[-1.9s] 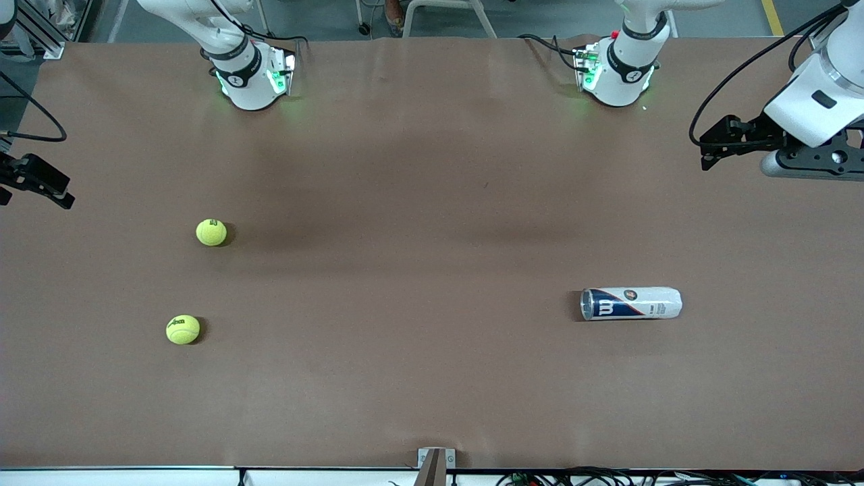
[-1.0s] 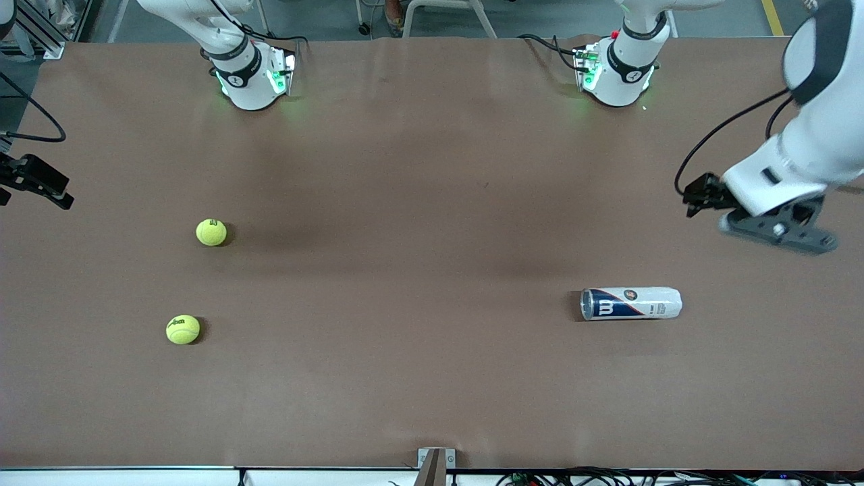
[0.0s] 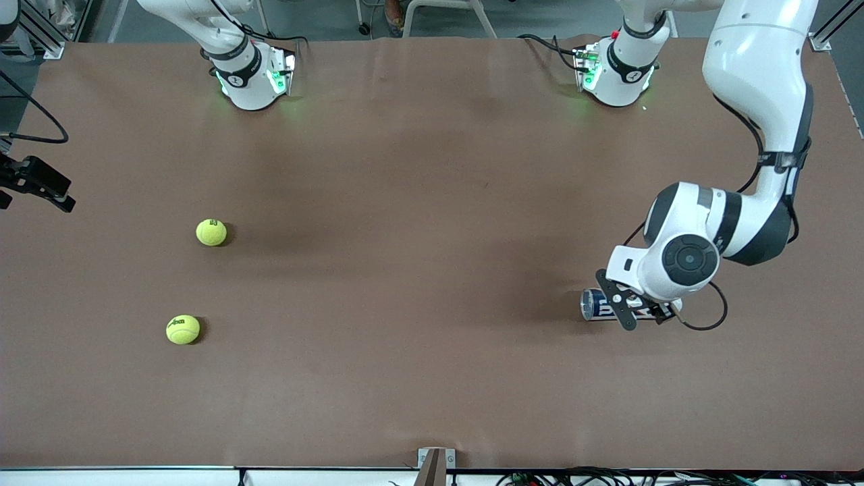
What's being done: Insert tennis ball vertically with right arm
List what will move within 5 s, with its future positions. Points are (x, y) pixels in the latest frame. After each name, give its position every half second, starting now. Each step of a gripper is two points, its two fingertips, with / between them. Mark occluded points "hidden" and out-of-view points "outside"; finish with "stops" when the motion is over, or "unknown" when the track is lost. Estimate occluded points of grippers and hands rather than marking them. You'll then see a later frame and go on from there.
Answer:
white and blue tennis ball can: (630, 302) (630, 302) (630, 302) (630, 302) (630, 302) (630, 302) (626, 302) (590, 301) (534, 300) (473, 306) (425, 294)
robot's left gripper: (630, 274)/(651, 309) (633, 279)/(645, 315) (625, 282)/(635, 316) (625, 282)/(633, 315) (625, 282)/(632, 314) (625, 282)/(631, 313) (626, 286)/(631, 312) (599, 291)/(604, 317) (529, 286)/(536, 314) (467, 295)/(477, 322) (423, 286)/(433, 313)
robot's right gripper: (11, 204)/(70, 208) (10, 206)/(69, 209) (20, 214)/(78, 217) (32, 222)/(88, 225) (43, 230)/(97, 233) (86, 221)/(133, 224) (143, 223)/(181, 226) (176, 229)/(211, 231) (184, 232)/(218, 233) (192, 230)/(224, 232) (198, 232)/(221, 233)

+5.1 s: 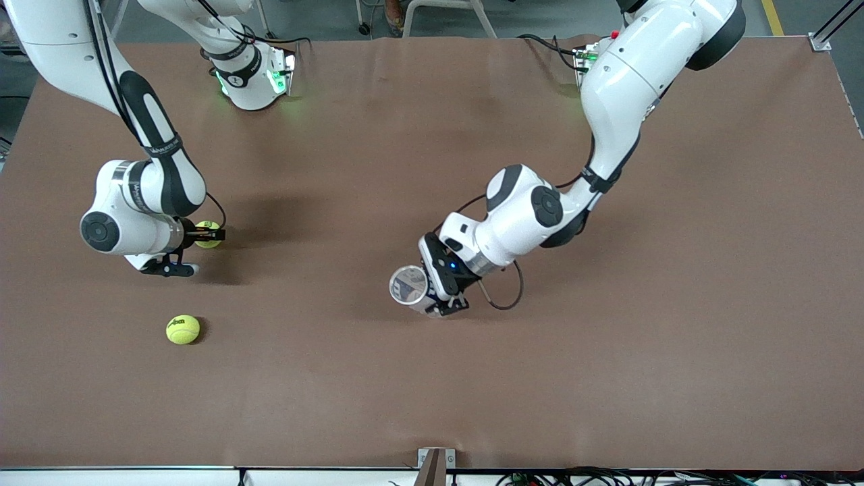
white and blue tennis ball can: (420, 292) (406, 267) (409, 256) stops
yellow tennis ball: (208, 234) (184, 251) (236, 264) (327, 236) (373, 239) (389, 235) (394, 236) (403, 244) stops
robot's left gripper: (418, 282)/(428, 309) (402, 259)/(412, 284) (403, 248)/(413, 272) stops
robot's right gripper: (197, 232)/(220, 233) (173, 251)/(199, 252) (225, 266)/(251, 263) (318, 238)/(342, 235) (365, 239)/(390, 236) (381, 236)/(405, 233) (385, 236)/(409, 234) (381, 238)/(417, 235) (324, 265)/(359, 268) (205, 301)/(247, 301) (164, 333)/(205, 328)

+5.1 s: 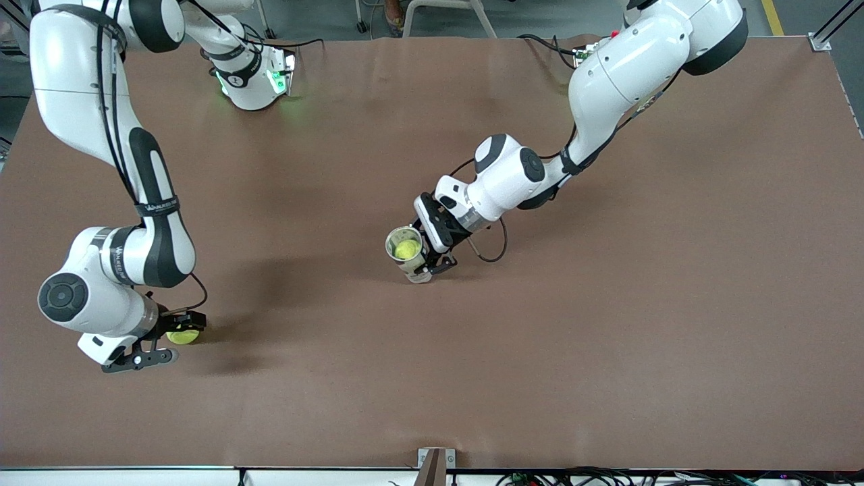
yellow tennis ball: (182, 329) (182, 329) (182, 329) (187, 326) (208, 314) (243, 294) (349, 243) (389, 236) (399, 241) (403, 242) (406, 245)
robot's right gripper: (158, 334)/(198, 327) (153, 341)/(192, 330) (156, 337)/(194, 327) (164, 336)/(195, 327) (186, 329)/(210, 323) (228, 299)/(250, 294) (351, 237)/(375, 239) (376, 236)/(401, 239) (385, 240)/(410, 244) (388, 238)/(415, 241) (368, 246)/(403, 252)

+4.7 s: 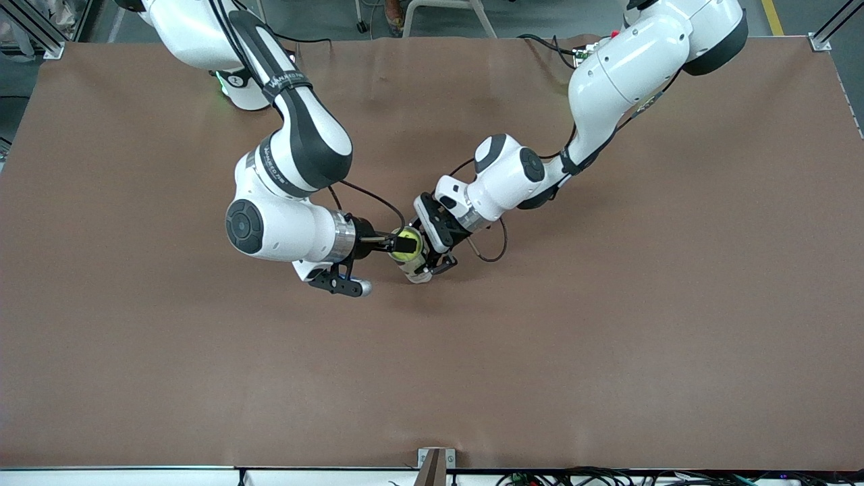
robot's left gripper: (405, 245)/(416, 271) (405, 245)/(416, 271) (405, 245)/(416, 271) (405, 245)/(416, 271) (405, 245)/(416, 271) (405, 245)/(417, 271) (406, 239)/(422, 272) (420, 240)/(435, 273) (443, 236)/(463, 267) (493, 257)/(522, 284) (542, 283)/(581, 303)
robot's right gripper: (379, 239)/(414, 245) (311, 252)/(349, 260) (127, 244)/(174, 253) (60, 240)/(113, 249) (33, 229)/(87, 236) outside/(55, 225) outside/(56, 216) outside/(55, 217) (10, 197)/(67, 203) stops

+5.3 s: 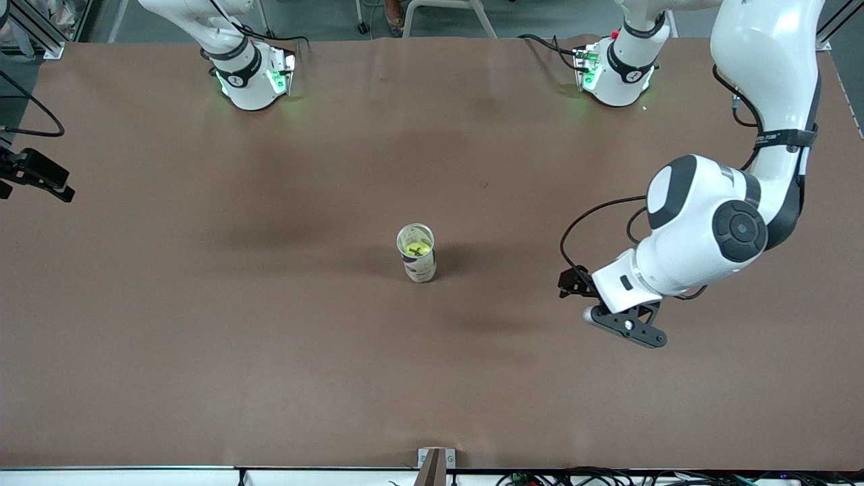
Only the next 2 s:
robot's left gripper: (563, 294)/(604, 311) (602, 292)/(647, 308) (656, 243)/(710, 257) (694, 225)/(753, 233) (713, 180)/(775, 184)

